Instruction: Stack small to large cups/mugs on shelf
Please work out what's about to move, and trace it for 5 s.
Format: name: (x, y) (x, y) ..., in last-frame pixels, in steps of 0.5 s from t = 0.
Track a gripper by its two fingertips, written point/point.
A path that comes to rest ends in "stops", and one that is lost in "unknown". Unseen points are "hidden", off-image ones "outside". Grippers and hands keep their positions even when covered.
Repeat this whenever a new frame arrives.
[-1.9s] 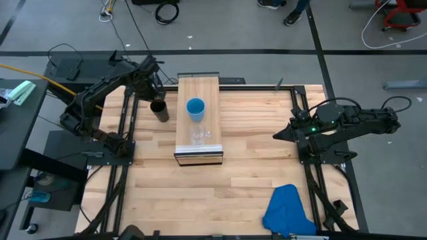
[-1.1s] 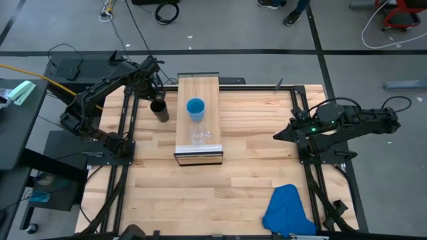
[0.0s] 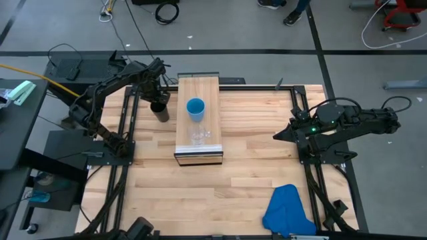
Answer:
tall black cup: (159, 111) (161, 109) (163, 88) (164, 67) (181, 70) (191, 80) (191, 80) (191, 82) stops
robot's left gripper: (153, 102)/(156, 102) (154, 102)/(155, 102) (151, 89)/(152, 89) (151, 66)/(152, 66) (170, 67)/(170, 67) (181, 75)/(181, 75) (183, 76)/(183, 76) (183, 77)/(183, 77) stops

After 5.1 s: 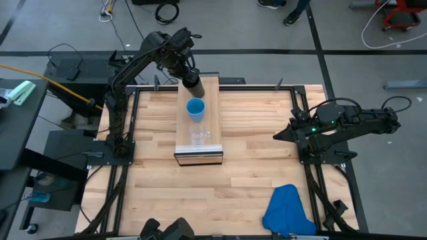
robot's left gripper: (184, 79)/(185, 79) (184, 79)/(185, 79) (183, 78)/(187, 80) (184, 80)/(189, 82) (184, 80)/(189, 82) (184, 80)/(189, 82) (183, 78)/(189, 80) (176, 67)/(182, 69) (134, 59)/(141, 63) (120, 83)/(127, 87) (143, 93)/(144, 99)
robot's right gripper: (273, 138)/(273, 138) (273, 138)/(273, 138) (273, 138)/(273, 138) (273, 138)/(273, 138) (273, 138)/(273, 138) (273, 138)/(273, 138) (273, 138)/(273, 138) (273, 138)/(273, 138) (273, 138)/(273, 138) (273, 138)/(273, 138) (294, 128)/(293, 128)

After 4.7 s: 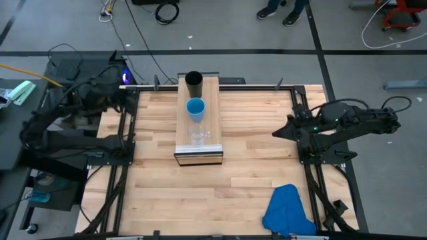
robot's left gripper: (130, 91)/(137, 94) (133, 97)/(133, 104) (123, 104)/(122, 110) (121, 102)/(120, 108) (141, 108)/(140, 114) (152, 114)/(151, 119) (156, 117)/(155, 121) (163, 120)/(163, 125) (165, 124)/(166, 129) stops
robot's right gripper: (272, 136)/(272, 135) (310, 123)/(309, 122) (348, 119)/(347, 118) (359, 117)/(358, 116) (329, 128)/(328, 128) (317, 135)/(316, 134) (314, 134)/(313, 134) (294, 145)/(293, 145) (275, 158)/(275, 157) stops

